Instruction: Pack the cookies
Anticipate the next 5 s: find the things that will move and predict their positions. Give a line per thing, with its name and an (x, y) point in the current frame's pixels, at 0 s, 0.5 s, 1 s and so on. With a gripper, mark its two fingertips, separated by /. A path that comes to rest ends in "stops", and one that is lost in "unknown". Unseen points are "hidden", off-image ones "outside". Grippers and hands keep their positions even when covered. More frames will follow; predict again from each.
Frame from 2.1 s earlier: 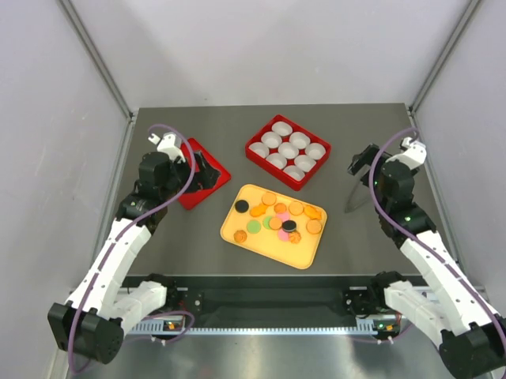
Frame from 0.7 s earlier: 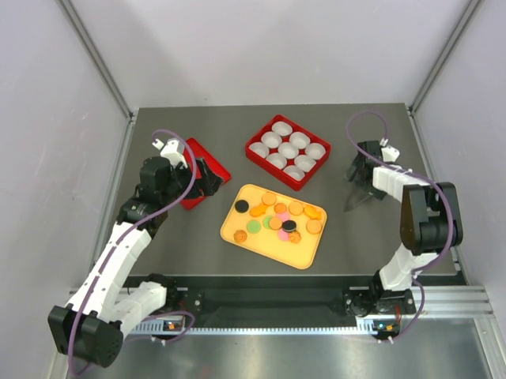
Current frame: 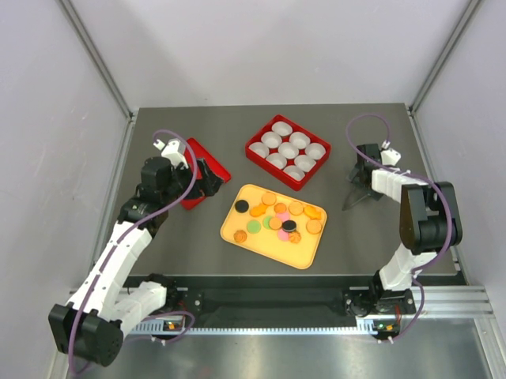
metal tongs: (361, 189) (359, 188) (357, 186) (357, 185) (354, 159) (323, 176) (286, 211) (270, 214) (265, 215) (264, 215) (268, 204)
black sandwich cookie: (242, 206) (242, 206) (242, 206) (242, 206) (242, 206) (242, 206) (242, 206) (242, 206) (242, 206) (242, 205) (246, 191)
robot's left gripper: (199, 184)/(222, 181) (200, 185)/(223, 182) (201, 185)/(224, 182) (203, 187)/(225, 184) (194, 190)/(218, 187) (188, 195)/(213, 192) stops
robot's right gripper: (356, 182)/(374, 194) (351, 179)/(371, 189) (349, 180)/(369, 191) (354, 182)/(366, 188) (350, 159)/(365, 163) (322, 175)/(333, 174) (287, 219)/(296, 213) (270, 220)/(281, 213) (262, 219)/(273, 211) stops

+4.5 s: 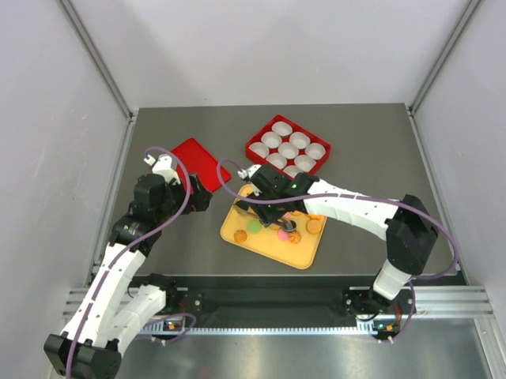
metal tongs: (264, 216) (268, 203) (273, 190) (295, 136) (297, 134) (296, 133) (295, 135) stops
black sandwich cookie: (242, 205) (247, 190) (251, 175) (281, 117) (288, 121) (288, 119) (287, 121) (286, 122) stops
robot's right gripper: (262, 221)/(272, 212) (263, 220)/(271, 214) (272, 197)/(279, 192) (295, 138)/(303, 137) (297, 137)/(305, 136) (295, 137)/(302, 136) (293, 141)/(301, 140) (292, 142)/(299, 141) (293, 144)/(300, 143) (291, 137)/(299, 136) (290, 140)/(298, 139)

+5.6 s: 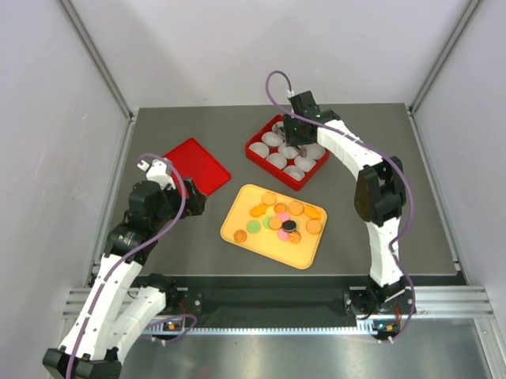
metal tongs: (291, 139) (288, 158) (285, 183) (287, 204) (295, 215) (297, 217) (297, 219) (297, 221) (298, 218) (300, 201) (302, 168)
small orange cookie: (280, 208) (280, 208) (280, 208) (280, 208) (280, 208) (280, 208) (280, 208) (280, 208) (281, 205) (282, 186) (288, 154)
robot's right gripper: (288, 145)/(299, 143) (287, 141)/(300, 139) (293, 161)/(307, 158) (287, 211)/(299, 205) (294, 221)/(307, 215) (295, 223)/(306, 218) (295, 225)/(306, 219) (296, 225)/(306, 220) (298, 225)/(306, 221) (297, 213)/(304, 209) (305, 164)/(313, 161)

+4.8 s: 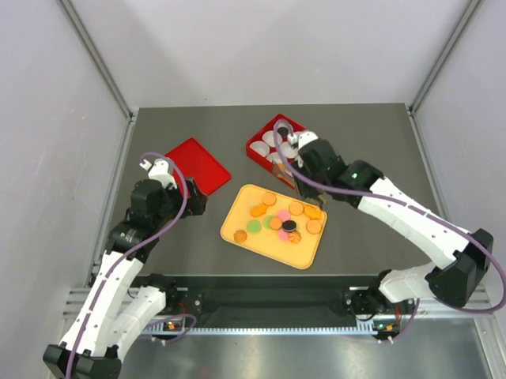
metal tongs: (300, 184) (306, 149) (311, 149) (311, 149) (311, 146) (310, 172) (298, 220) (297, 229) (297, 232) (298, 234) (304, 209)
small orange cookie: (281, 167) (297, 136) (303, 138) (302, 140) stops
round orange cookie: (275, 223) (275, 223) (275, 223) (275, 223) (275, 223) (275, 223) (275, 223) (275, 223) (275, 223) (276, 223) (284, 196)
robot's right gripper: (299, 187)/(307, 184) (306, 153)/(314, 152) (311, 153)/(318, 152) (308, 152)/(319, 151) (308, 149)/(319, 148) (303, 185)/(315, 182) (296, 227)/(308, 221) (294, 234)/(305, 227) (295, 238)/(306, 230) (296, 239)/(305, 233) (297, 232)/(306, 226)

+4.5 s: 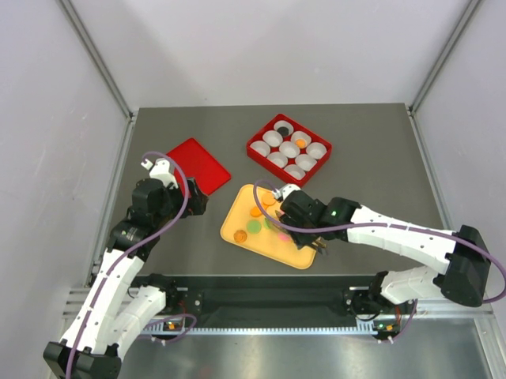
metal tongs: (298, 234) (304, 207) (311, 180) (319, 161) (322, 157) (322, 156) (325, 148) (312, 203) (315, 226) (315, 234) (314, 239)
round orange cookie: (276, 223) (285, 193) (294, 164) (309, 148) (313, 146) (314, 148) (315, 152) stops
robot's right gripper: (296, 239)/(305, 233) (297, 231)/(306, 225) (309, 185)/(319, 181) (318, 162)/(328, 161) (322, 161)/(332, 160) (320, 161)/(333, 160) (321, 153)/(333, 151) (308, 208)/(320, 202) (313, 233)/(326, 227) (312, 242)/(325, 235) (311, 246)/(325, 240)

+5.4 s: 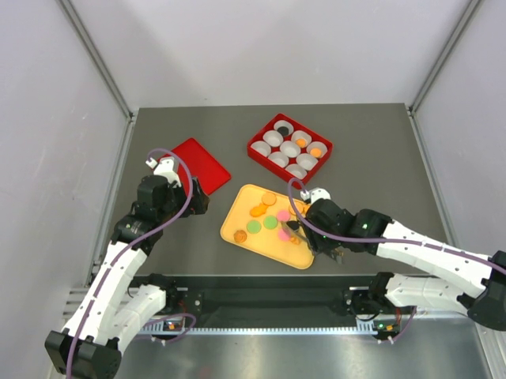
metal tongs: (313, 241) (313, 236) (312, 220) (301, 158) (288, 149) (286, 148) (288, 144) (306, 189) (314, 228) (316, 242) (317, 247)
black sandwich cookie: (293, 226) (293, 220) (292, 200) (289, 141) (277, 138) (275, 140) stops
robot's right gripper: (310, 245)/(322, 239) (312, 243)/(322, 239) (312, 226)/(321, 222) (302, 162)/(311, 160) (286, 152)/(294, 150) (282, 152)/(293, 149) (282, 148)/(295, 145) (306, 185)/(320, 181) (313, 240)/(326, 235) (314, 250)/(326, 243) (315, 255)/(327, 248)

